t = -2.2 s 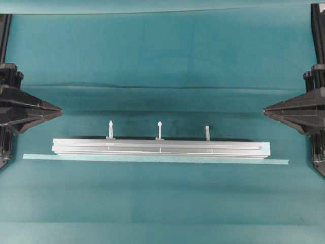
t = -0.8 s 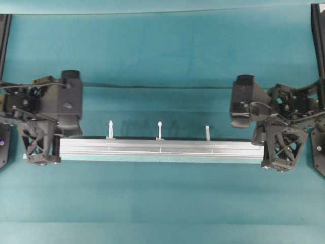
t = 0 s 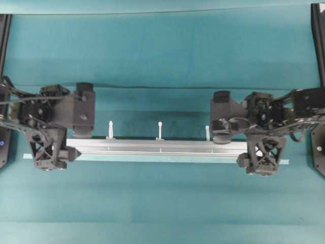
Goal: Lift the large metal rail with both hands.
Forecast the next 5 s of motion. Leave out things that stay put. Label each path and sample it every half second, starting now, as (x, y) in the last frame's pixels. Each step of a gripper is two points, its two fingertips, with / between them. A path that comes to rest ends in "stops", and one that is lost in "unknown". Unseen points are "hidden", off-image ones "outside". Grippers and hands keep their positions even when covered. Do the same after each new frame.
large silver metal rail: (161, 148) (161, 148) (161, 148) (161, 148) (161, 148) (161, 148) (163, 144) (165, 140) (165, 133) (164, 126) (165, 125)
left gripper: (81, 154)/(82, 125) (88, 159)/(89, 133) (91, 160)/(91, 135) (92, 160)/(93, 135) (94, 154)/(94, 142) (95, 154)/(95, 142) (90, 150)/(90, 136) (84, 146)/(85, 131) (75, 139)/(76, 122) (66, 132)/(67, 112) (63, 131)/(64, 111)
right gripper: (237, 161)/(238, 131) (231, 163)/(231, 137) (229, 163)/(229, 138) (228, 164)/(229, 139) (229, 156)/(229, 144) (228, 156)/(229, 144) (238, 152)/(239, 139) (248, 149)/(249, 134) (258, 143)/(259, 126) (268, 137)/(268, 118) (273, 136)/(273, 116)

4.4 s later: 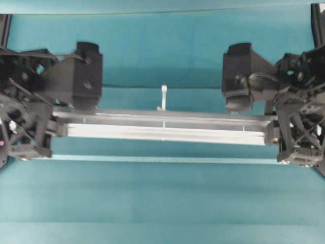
large silver metal rail: (164, 126) (165, 125) (165, 125) (164, 133) (162, 138) (161, 142) (159, 145) (160, 147) stops
left gripper: (66, 132)/(67, 113) (64, 131)/(65, 111) (64, 132)/(65, 111) (75, 139)/(76, 122) (84, 144)/(84, 130) (90, 148)/(91, 135) (93, 151)/(93, 138) (94, 152)/(94, 140) stops
right gripper: (267, 137)/(267, 118) (272, 136)/(272, 116) (273, 137)/(274, 117) (257, 142)/(257, 126) (244, 146)/(244, 132) (233, 150)/(233, 137) (228, 153)/(229, 140) (228, 154)/(228, 142) stops

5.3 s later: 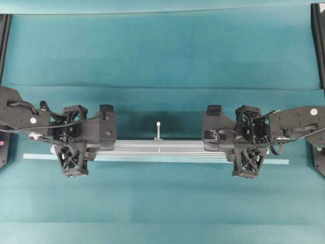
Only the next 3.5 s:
left gripper: (94, 154)/(94, 142) (94, 154)/(94, 142) (94, 154)/(94, 142) (94, 154)/(94, 142) (95, 154)/(94, 142) (96, 154)/(95, 142) (98, 154)/(97, 142) (102, 155)/(101, 142)
right gripper: (227, 156)/(228, 143) (229, 159)/(230, 141) (230, 163)/(232, 139) (232, 164)/(235, 139) (231, 163)/(234, 138) stops

